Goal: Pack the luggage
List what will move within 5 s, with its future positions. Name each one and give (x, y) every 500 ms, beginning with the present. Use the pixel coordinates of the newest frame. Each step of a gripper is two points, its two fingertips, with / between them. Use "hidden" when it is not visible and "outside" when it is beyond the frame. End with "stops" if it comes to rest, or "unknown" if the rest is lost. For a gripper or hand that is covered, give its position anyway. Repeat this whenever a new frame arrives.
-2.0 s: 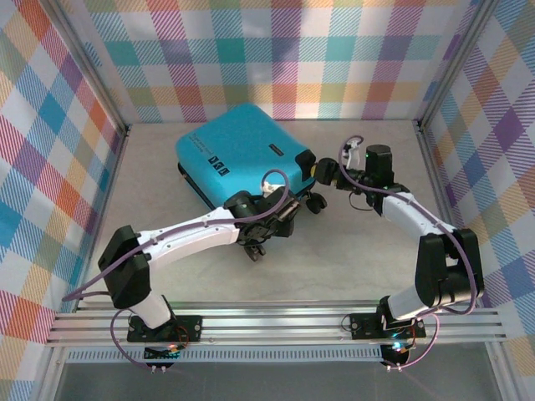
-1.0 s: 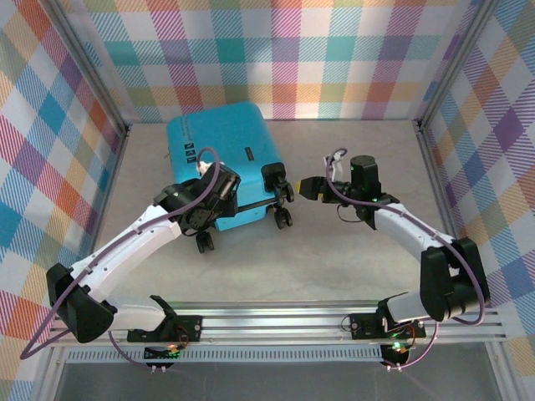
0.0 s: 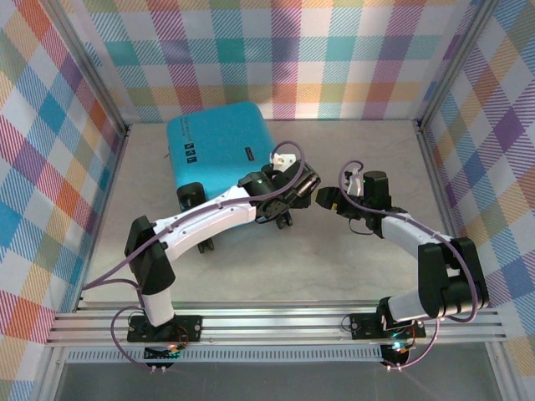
turquoise wheeled suitcase: (226, 167) (226, 167) (227, 165) (227, 164) (227, 163) (227, 162) (227, 160) (226, 157) stops
robot's left gripper: (272, 190)/(300, 190) (276, 194)/(298, 195) (278, 191)/(292, 190) (279, 190)/(293, 189) (281, 189)/(294, 187) (281, 188)/(295, 187) (282, 184)/(295, 182) (280, 181)/(293, 179) (281, 180)/(293, 178) (279, 184)/(292, 182) (277, 179)/(290, 178)
robot's right gripper: (316, 196)/(327, 201) (316, 199)/(327, 204) (302, 217)/(314, 216) (292, 227)/(304, 220) (276, 217)/(287, 211) (273, 211)/(284, 205) (272, 204)/(282, 199) (273, 198)/(278, 195) (278, 196)/(278, 196) (282, 196)/(286, 195) (274, 194)/(280, 191)

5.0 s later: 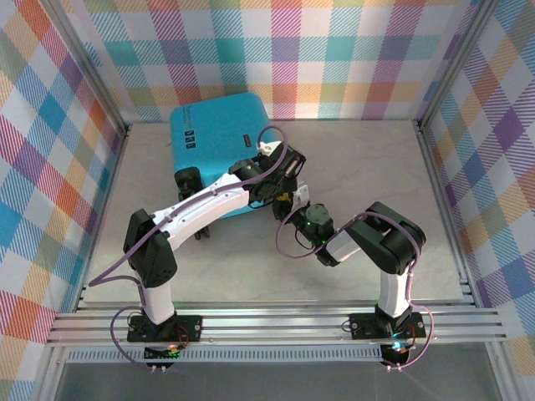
turquoise wheeled suitcase: (224, 156) (224, 153) (224, 153) (229, 151) (229, 148) stops
robot's left gripper: (277, 179)/(290, 178) (274, 176)/(287, 174) (274, 176)/(287, 174) (277, 174)/(289, 173) (274, 170)/(287, 169) (274, 170)/(287, 168) (276, 171)/(289, 170) (276, 171)/(289, 170) (276, 168)/(289, 166) stops
robot's right gripper: (274, 194)/(279, 191) (269, 191)/(277, 187) (267, 193)/(276, 188) (269, 199)/(278, 194) (264, 189)/(273, 184) (269, 186)/(270, 185) (274, 193)/(279, 191) (270, 198)/(278, 193) (262, 188)/(274, 182) (267, 182)/(269, 181) (270, 182)/(270, 182)

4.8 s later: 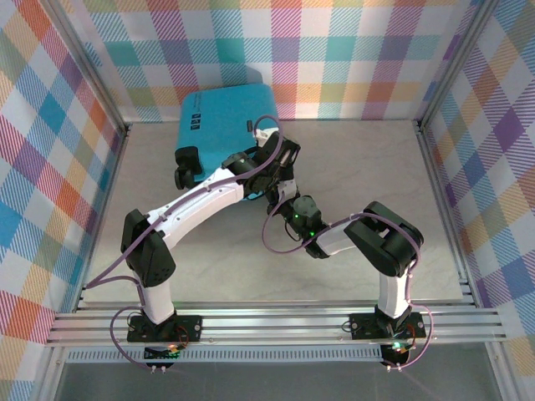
turquoise wheeled suitcase: (229, 144) (231, 146) (234, 149) (236, 147) (238, 144) (240, 142) (242, 143) (242, 143) (245, 144) (248, 146) (250, 146)
robot's left gripper: (274, 165)/(286, 164) (274, 166)/(286, 164) (272, 173)/(284, 172) (271, 182)/(284, 182) (278, 170)/(291, 169) (280, 165)/(293, 164) (283, 169)/(295, 168) (284, 166)/(296, 165) (287, 167)/(299, 166) stops
robot's right gripper: (268, 181)/(269, 181) (272, 182)/(273, 182) (288, 179)/(288, 179) (288, 194)/(290, 193) (274, 196)/(281, 191) (273, 187)/(281, 184) (267, 191)/(279, 186) (275, 184)/(276, 184) (280, 186)/(280, 186) (282, 189)/(282, 188) (284, 192)/(284, 192)

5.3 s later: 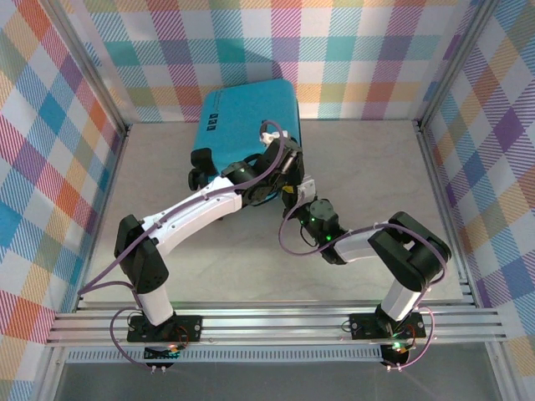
turquoise wheeled suitcase: (248, 144) (250, 141) (256, 141) (266, 141) (269, 142) (270, 144) (272, 149) (272, 154) (271, 160) stops
robot's left gripper: (284, 166)/(297, 165) (283, 164)/(296, 164) (286, 167)/(299, 167) (295, 166)/(307, 166) (298, 172)/(310, 173) (298, 179)/(310, 180) (294, 184)/(305, 187) (277, 202)/(289, 206) (264, 210)/(276, 215) (253, 211)/(264, 216) (243, 210)/(259, 215)
robot's right gripper: (286, 185)/(287, 185) (288, 182)/(288, 182) (295, 185)/(296, 185) (308, 185)/(308, 185) (314, 188)/(314, 188) (322, 192)/(323, 192) (326, 181)/(326, 181) (339, 161)/(339, 161) (347, 157)/(347, 157) (345, 162)/(346, 162) (345, 164)/(346, 165)

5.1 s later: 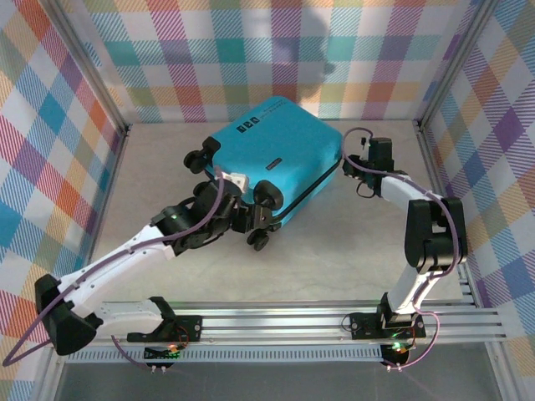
turquoise wheeled suitcase: (271, 162) (271, 162) (271, 162) (269, 163) (255, 168) (231, 175) stops
robot's left gripper: (236, 206)/(255, 210) (221, 200)/(253, 202) (217, 184)/(247, 178) (222, 175)/(250, 167) (196, 154)/(225, 144) (182, 131)/(213, 124) (191, 148)/(224, 143) (218, 157)/(250, 157) (288, 152)/(316, 160) (316, 166)/(340, 175) (318, 164)/(342, 172)
robot's right gripper: (348, 163)/(351, 164) (354, 149)/(368, 155) (332, 111)/(349, 118) (323, 132)/(336, 139) (303, 170)/(319, 172) (272, 231)/(287, 224) (266, 264)/(281, 252) (256, 247)/(272, 237) (263, 239)/(263, 239) (271, 248)/(275, 245) (261, 248)/(270, 242)

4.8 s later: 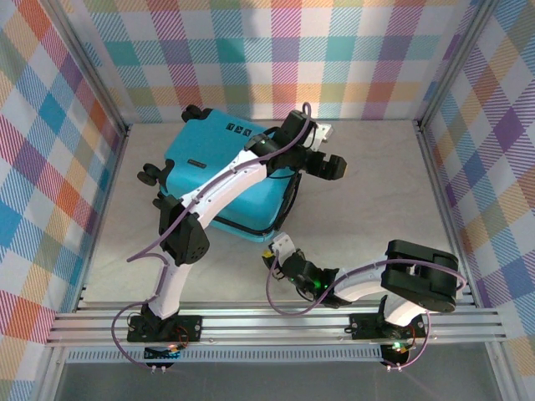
turquoise wheeled suitcase: (231, 175) (231, 175) (230, 174) (230, 174) (229, 174) (227, 172) (228, 171) (236, 170) (242, 169) stops
robot's left gripper: (319, 163)/(343, 171) (318, 168)/(342, 175) (319, 169)/(343, 176) (320, 173)/(344, 179) (320, 171)/(344, 176) (319, 171)/(344, 176) (320, 171)/(345, 175) (326, 182)/(350, 186) (319, 186)/(344, 190) (320, 186)/(343, 189) (319, 183)/(343, 185)
robot's right gripper: (266, 251)/(275, 245) (255, 245)/(265, 238) (263, 236)/(265, 235) (270, 234)/(271, 234) (261, 240)/(268, 235) (258, 235)/(265, 231) (265, 230)/(265, 230) (277, 228)/(277, 228) (288, 225)/(288, 224) (295, 221)/(295, 221) (297, 217)/(297, 217)

